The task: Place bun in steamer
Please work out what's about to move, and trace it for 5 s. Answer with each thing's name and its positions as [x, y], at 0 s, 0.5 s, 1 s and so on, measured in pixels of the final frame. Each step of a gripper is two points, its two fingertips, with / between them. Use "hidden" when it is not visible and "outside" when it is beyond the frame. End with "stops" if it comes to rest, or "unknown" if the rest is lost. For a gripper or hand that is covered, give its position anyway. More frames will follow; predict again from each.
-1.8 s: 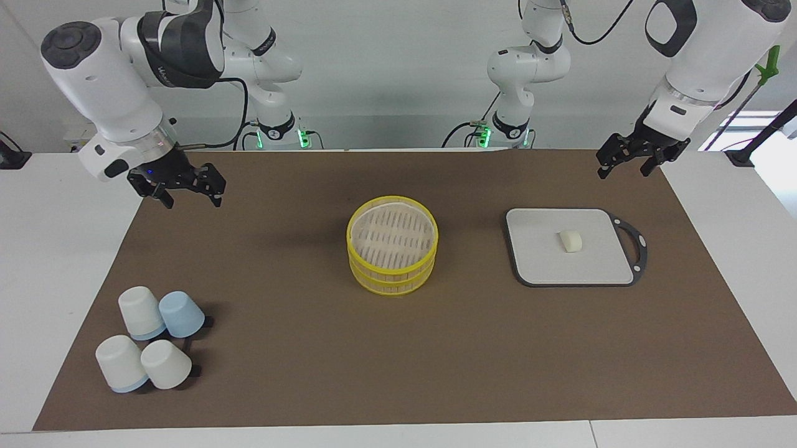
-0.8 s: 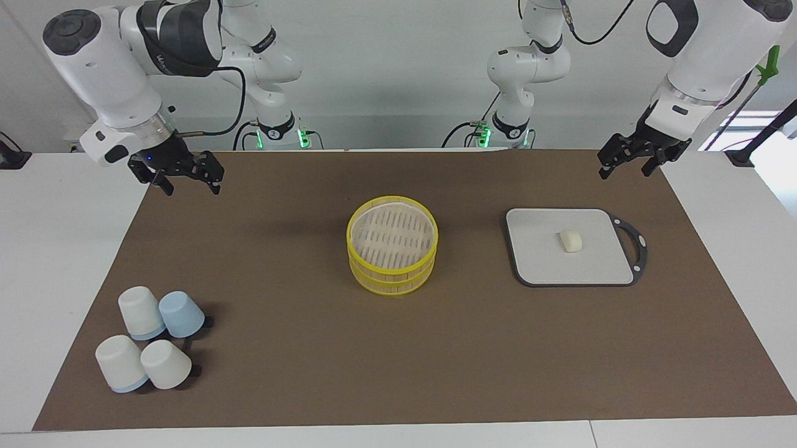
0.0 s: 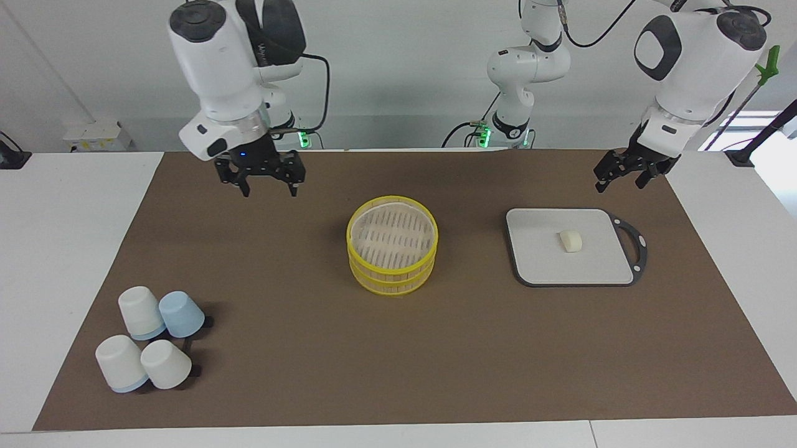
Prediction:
yellow-rimmed steamer lid: [392, 238] [392, 238] [392, 238] [392, 238] [392, 237] [384, 234] [337, 235] [272, 251] [233, 267] stops
small white bun: [570, 240] [570, 240] [570, 240] [570, 240] [572, 241] [575, 241] [578, 240] [556, 235] [495, 228] [406, 233] [396, 250]
robot's left gripper: [598, 194]/[634, 190] [572, 220]/[604, 216] [563, 234]/[593, 230] [560, 242]/[589, 236] [560, 245]/[585, 240] [565, 245]/[576, 243] [572, 243]/[584, 241] [555, 241]/[567, 237] [488, 234]/[502, 228] [399, 238]/[414, 231] [383, 256]/[398, 250]
robot's right gripper: [286, 198]/[328, 198] [366, 221]/[404, 226] [412, 222]/[447, 227] [426, 236]/[459, 239] [425, 242]/[448, 244] [432, 240]/[435, 241] [394, 231]/[398, 232] [319, 247]/[323, 247] [289, 254]/[293, 254] stops

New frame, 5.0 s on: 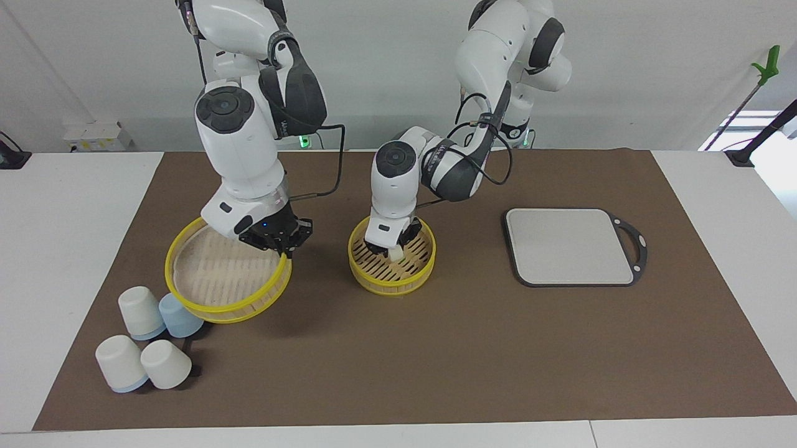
yellow-rimmed steamer lid: [228, 269] [228, 267] [228, 266] [263, 254] [331, 236] [376, 233] [392, 239] stops
robot's left gripper: [384, 256]/[398, 250] [387, 258]/[403, 252] [384, 257]/[414, 243] [467, 242]/[496, 222] [596, 204]/[630, 191] [595, 180]/[630, 171] [599, 177]/[635, 169] [601, 182]/[638, 174] stops
robot's right gripper: [284, 256]/[288, 255] [283, 254]/[287, 254] [283, 253]/[287, 253] [306, 248]/[310, 248] [385, 228]/[389, 228] [429, 235]/[432, 235] [436, 241]/[440, 241] [436, 245]/[439, 245] [435, 243]/[438, 243] [434, 240]/[438, 240] [426, 238]/[441, 239]

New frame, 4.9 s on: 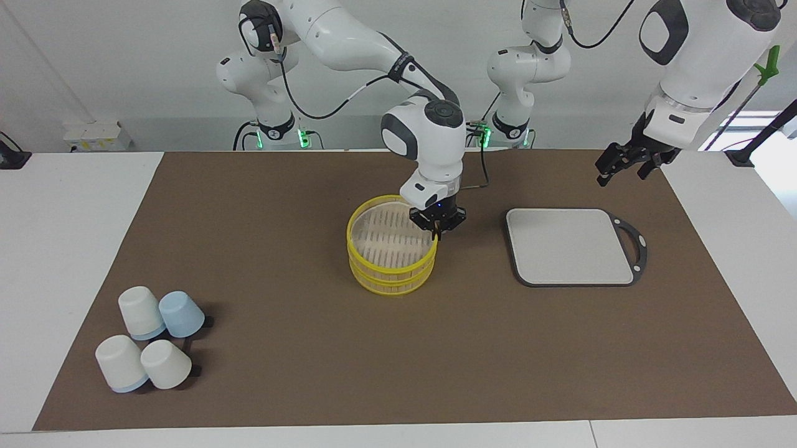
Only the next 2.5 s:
robot's right gripper: [430, 239]/[439, 239] [389, 235]/[427, 236] [305, 215]/[349, 210] [213, 203]/[259, 197] [171, 196]/[217, 193] [167, 200]/[213, 197]

